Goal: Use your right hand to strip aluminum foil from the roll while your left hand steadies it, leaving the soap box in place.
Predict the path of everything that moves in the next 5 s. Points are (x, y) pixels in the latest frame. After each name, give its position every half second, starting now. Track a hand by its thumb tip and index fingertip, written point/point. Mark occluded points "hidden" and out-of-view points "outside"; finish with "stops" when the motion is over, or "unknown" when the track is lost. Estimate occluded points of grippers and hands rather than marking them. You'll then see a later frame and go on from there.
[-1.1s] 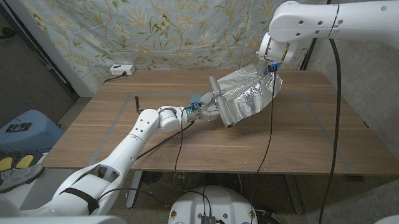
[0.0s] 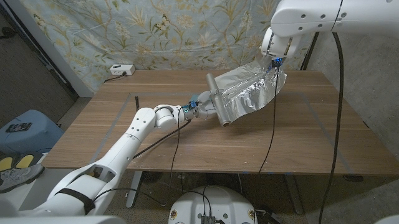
left robot hand: (219, 91)/(226, 95) (219, 91)/(226, 95) (218, 92)/(225, 96) (216, 92)/(223, 96) (215, 93)/(223, 96) (216, 94)/(223, 97) (215, 94)/(223, 98) (214, 93)/(222, 97) (213, 92)/(221, 97) stops
right robot hand: (264, 68)/(260, 63) (267, 67)/(262, 61) (270, 65)/(266, 60) (271, 65)/(267, 60) (273, 64)/(269, 58) (276, 64)/(271, 58) (277, 62)/(273, 57) stops

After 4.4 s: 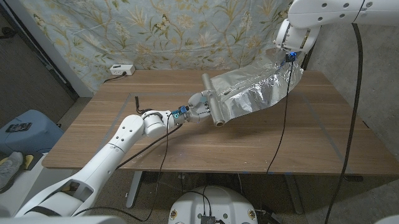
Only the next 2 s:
robot's right hand: (284, 66) (285, 65) (283, 65) (281, 65) (274, 59)

